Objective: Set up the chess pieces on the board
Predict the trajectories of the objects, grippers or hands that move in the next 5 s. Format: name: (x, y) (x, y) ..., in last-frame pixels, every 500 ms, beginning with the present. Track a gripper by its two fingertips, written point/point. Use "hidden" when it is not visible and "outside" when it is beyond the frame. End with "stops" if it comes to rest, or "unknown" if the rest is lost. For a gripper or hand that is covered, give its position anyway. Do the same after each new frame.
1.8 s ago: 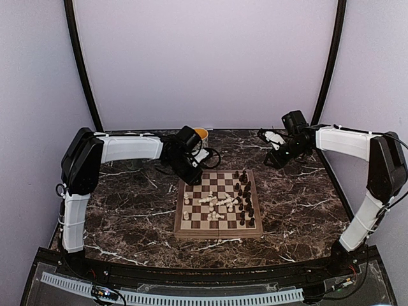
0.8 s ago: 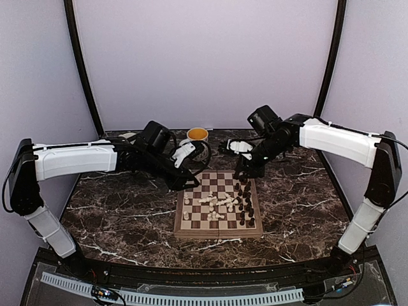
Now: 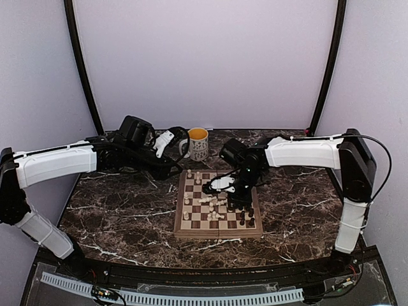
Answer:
white pawn: (230, 208) hidden hidden hidden hidden hidden hidden (197, 187) (197, 187) (197, 187) hidden
robot's left gripper: (175, 164)/(181, 171) (174, 164)/(181, 170) (153, 151)/(162, 155) (144, 140)/(154, 144) (145, 141)/(155, 145) (147, 143)/(157, 147) (147, 143)/(157, 147) (148, 144)/(157, 148) (148, 145)/(158, 149) (167, 158)/(174, 164) (197, 182)/(202, 189)
robot's right gripper: (230, 209)/(230, 202) (225, 206)/(225, 203) (204, 183)/(204, 181) (197, 187)/(197, 185) (197, 188)/(198, 186) (195, 187)/(196, 184) (195, 188)/(196, 183) (195, 189)/(196, 184) (196, 188)/(198, 181) (220, 181)/(222, 174) (237, 167)/(240, 161)

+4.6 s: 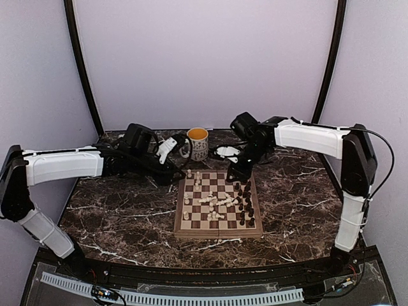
tall white chess piece: (207, 200) (207, 200) (207, 200) (207, 200) (207, 197) (208, 180) (205, 193) (205, 197) (206, 198) (207, 196) (209, 193)
robot's left gripper: (179, 171)/(185, 177) (201, 184)/(206, 191) (198, 193)/(202, 200) (200, 198)/(202, 203) (200, 198)/(201, 200) (202, 182)/(204, 185) (200, 196)/(201, 198) (198, 198)/(199, 201) (199, 198)/(201, 202) (200, 198)/(202, 201) (202, 195)/(203, 198)
robot's right gripper: (228, 180)/(230, 174) (238, 165)/(240, 159) (244, 158)/(246, 153) (243, 159)/(246, 154) (243, 161)/(245, 156) (234, 161)/(237, 158) (232, 163)/(234, 160) (232, 166)/(235, 163) stops

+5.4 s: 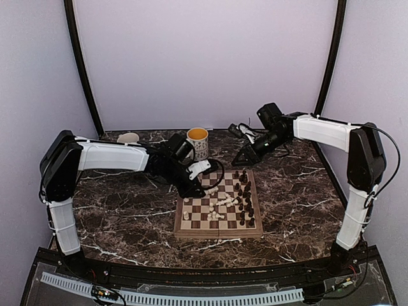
robot's left gripper: (202, 193)/(204, 196) (202, 198)/(204, 202) (198, 184)/(204, 192) (182, 189)/(188, 197) (183, 198)/(186, 203) (185, 199)/(187, 202) (184, 195)/(189, 202) (191, 180)/(196, 188) (207, 203)/(211, 211) (208, 209)/(211, 217) (208, 214)/(209, 217)

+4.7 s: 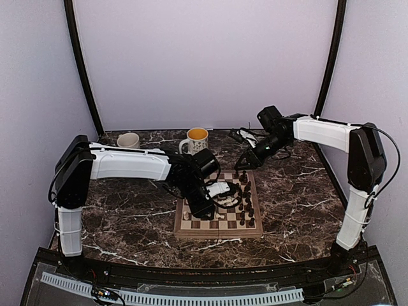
white pawn: (209, 217) (208, 215) hidden (195, 223) stops
white pawn: (219, 216) (219, 216) (219, 216) (219, 216) (219, 216) (219, 216) (219, 216) (219, 213) (219, 199) (219, 188) hidden
robot's left gripper: (209, 213)/(212, 219) (203, 216)/(204, 219) (196, 221)/(197, 224) (194, 218)/(197, 224) (207, 207)/(210, 215) (217, 206)/(220, 213) (214, 211)/(217, 217) (212, 214)/(213, 217) (212, 207)/(213, 209) (214, 187)/(216, 188) (217, 183)/(219, 183)
robot's right gripper: (235, 169)/(238, 165) (236, 169)/(238, 165) (236, 169)/(238, 165) (236, 169)/(238, 165) (236, 169)/(238, 166) (236, 169)/(238, 166) (236, 169)/(238, 166) (236, 169)/(238, 166) (237, 159)/(240, 156) (233, 165)/(236, 163) (221, 181)/(223, 180)

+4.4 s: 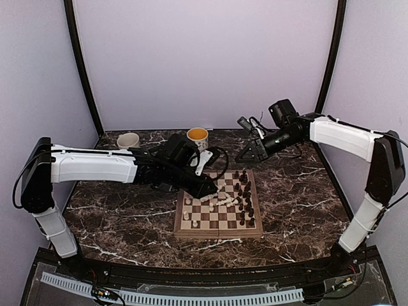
white pawn: (219, 188) hidden hidden hidden hidden hidden (196, 215) stops
robot's left gripper: (214, 189)/(216, 190) (217, 183)/(219, 183) (216, 183)/(218, 184) (199, 199)/(201, 201) (193, 212)/(195, 215) (194, 212)/(196, 216) (195, 209)/(198, 216) (206, 196)/(211, 203) (212, 199)/(218, 206) (208, 202)/(212, 207) (210, 203)/(212, 206)
robot's right gripper: (236, 161)/(239, 159) (222, 180)/(224, 179) (222, 181)/(224, 180) (235, 180)/(237, 178) (237, 177)/(239, 174) (237, 177)/(239, 174) (236, 177)/(239, 174) (238, 176)/(241, 173) (245, 169)/(247, 166) stops

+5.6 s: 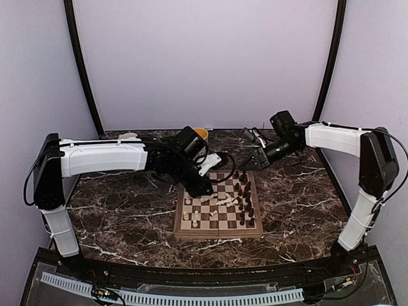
robot's left gripper: (209, 190)/(211, 193) (181, 209)/(182, 212) (183, 218)/(184, 221) (187, 221)/(188, 224) (184, 219)/(187, 227) (201, 198)/(206, 207) (206, 208)/(211, 217) (208, 210)/(210, 215) (207, 207)/(209, 211) (219, 182)/(222, 186) (218, 181)/(221, 185)
robot's right gripper: (240, 169)/(243, 168) (238, 174)/(241, 173) (238, 175)/(241, 173) (238, 175)/(241, 173) (238, 175)/(241, 174) (238, 175)/(241, 174) (239, 174)/(242, 171) (240, 173)/(242, 171) (244, 168)/(247, 166) (227, 175)/(229, 175) (222, 182)/(224, 183)

